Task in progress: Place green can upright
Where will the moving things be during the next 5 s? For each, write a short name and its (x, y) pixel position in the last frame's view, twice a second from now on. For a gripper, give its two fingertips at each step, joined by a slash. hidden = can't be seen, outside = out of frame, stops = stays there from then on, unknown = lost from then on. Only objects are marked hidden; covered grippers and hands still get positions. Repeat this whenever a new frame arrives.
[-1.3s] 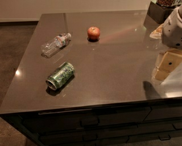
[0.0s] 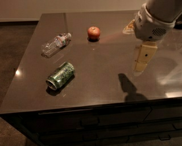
green can: (60, 76) (60, 76) (60, 76) (60, 76) (60, 76) (60, 76) (62, 77) (66, 75) (70, 66) (73, 52) (79, 38)
robot gripper: (137, 75)/(124, 32) (121, 79)/(102, 39) (105, 81)/(79, 46) (91, 85)/(58, 54) (82, 92)/(45, 64) (78, 95)/(41, 70) (73, 93)/(47, 75) (69, 88)/(56, 75) (70, 78)/(59, 66) (70, 63)/(62, 50) (73, 48)/(66, 35)

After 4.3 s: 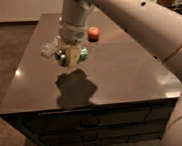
green can: (71, 56) (77, 43) (81, 35) (84, 33) (87, 35) (85, 41) (84, 47) (80, 50) (78, 53) (78, 54) (78, 55)
robot gripper: (70, 68)/(60, 54) (72, 53)/(65, 40) (73, 43)/(69, 32) (75, 39)/(74, 28) (77, 37)/(78, 27) (75, 42)/(77, 33) (74, 48)/(76, 38) (70, 51)/(73, 41) (68, 54)/(71, 43) (68, 55)/(72, 45) (69, 55)/(73, 45)

